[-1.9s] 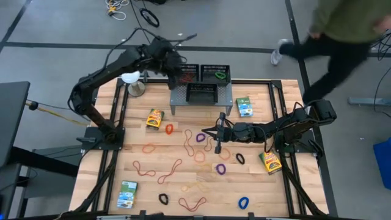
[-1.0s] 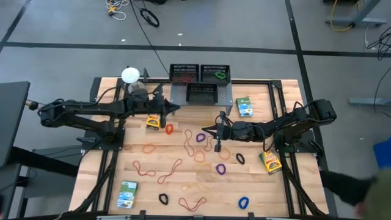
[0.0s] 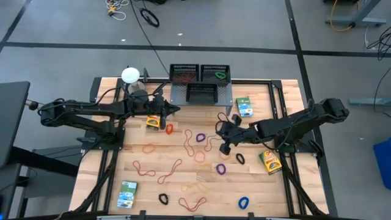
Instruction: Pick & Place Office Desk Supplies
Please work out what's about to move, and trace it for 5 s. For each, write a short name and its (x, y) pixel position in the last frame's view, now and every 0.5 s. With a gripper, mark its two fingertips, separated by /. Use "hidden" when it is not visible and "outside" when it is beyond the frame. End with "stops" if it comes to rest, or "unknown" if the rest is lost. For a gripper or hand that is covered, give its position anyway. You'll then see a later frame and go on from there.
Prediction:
black hair tie: (240, 159) hidden hidden hidden hidden (240, 159) hidden hidden (221, 136) (215, 89) hidden
robot's right gripper: (217, 133)/(217, 133) (234, 148)/(235, 146) (241, 156)/(245, 153) (241, 156)/(243, 154) (237, 154)/(237, 154) (236, 154)/(238, 151) (239, 158)/(240, 152) (237, 156)/(238, 155) (227, 140)/(227, 140) (218, 80)/(218, 80) (210, 70)/(210, 70)

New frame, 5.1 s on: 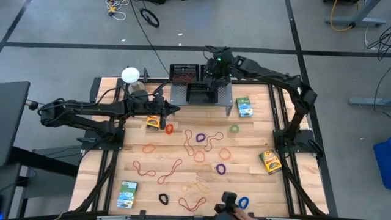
crayon box: (244, 107) (244, 107) hidden hidden (244, 107) (244, 107) (244, 106) (243, 106) (241, 106) (240, 109) (239, 117)
robot's right gripper: (209, 71)/(209, 71) (209, 72)/(211, 67) (215, 86)/(215, 86) (230, 111)/(230, 110) (237, 123)/(237, 123) (244, 119)/(246, 115) (246, 115)/(248, 109) (243, 113)/(244, 111) (242, 111)/(242, 111) (242, 108)/(242, 108) (242, 113)/(242, 113)

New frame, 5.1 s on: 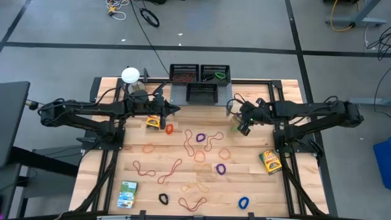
crayon box: (239, 119) (242, 133) (233, 142) (234, 140) (234, 138) (234, 136) (235, 133) (235, 134) (233, 134) (231, 134) (224, 125)
robot's right gripper: (242, 117)/(242, 116) (242, 133)/(242, 133) (235, 139)/(235, 139) (234, 140)/(234, 139) (234, 138)/(234, 138) (235, 134)/(235, 134) (235, 132)/(236, 131) (233, 132)/(237, 127) (233, 140)/(240, 132) (232, 139)/(235, 135) (223, 127)/(225, 125)

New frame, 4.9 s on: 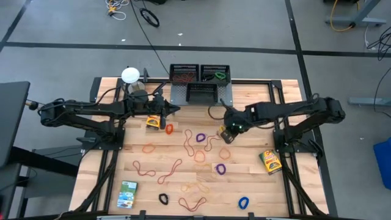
crayon box: (226, 131) (214, 103) (208, 88) stops
robot's right gripper: (226, 132)/(229, 129) (210, 98)/(214, 97) (211, 84)/(214, 84) (212, 87)/(216, 86) (213, 87)/(217, 87) (211, 89)/(216, 88) (209, 91)/(217, 89) (208, 91)/(218, 88) (216, 80)/(226, 77) (235, 65)/(236, 65) (226, 55)/(226, 55)

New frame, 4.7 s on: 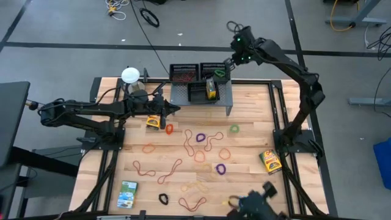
robot's left gripper: (180, 108)/(180, 108) (180, 108)/(180, 108) (180, 108)/(180, 108) (181, 104)/(181, 104) (183, 109)/(183, 110) (163, 140)/(164, 141) (148, 145)/(150, 149) (152, 150)/(154, 154) (152, 150)/(155, 156) (151, 153)/(152, 157) (163, 154)/(163, 154)
robot's right gripper: (234, 59)/(234, 59) (224, 59)/(224, 59) (223, 81)/(223, 81) (231, 106)/(231, 105) (234, 112)/(234, 112) stops

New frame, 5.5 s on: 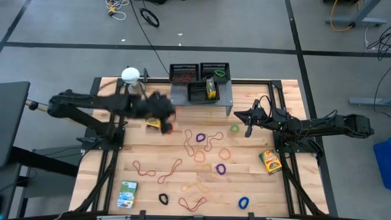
orange rubber band: (173, 114) (184, 82) (186, 76) stops
robot's left gripper: (176, 109)/(176, 109) (182, 72)/(182, 73) (184, 71)/(185, 73) (180, 68)/(183, 74) (183, 95)/(183, 96) (182, 128)/(182, 129) stops
robot's right gripper: (234, 113)/(234, 112) (234, 113)/(234, 112) (234, 113)/(234, 112) (234, 113)/(234, 112) (234, 113)/(234, 112) (234, 112)/(234, 112) (233, 120)/(233, 120) (227, 120)/(227, 120) (220, 127)/(220, 127) (217, 130)/(217, 130) (221, 150)/(221, 146)

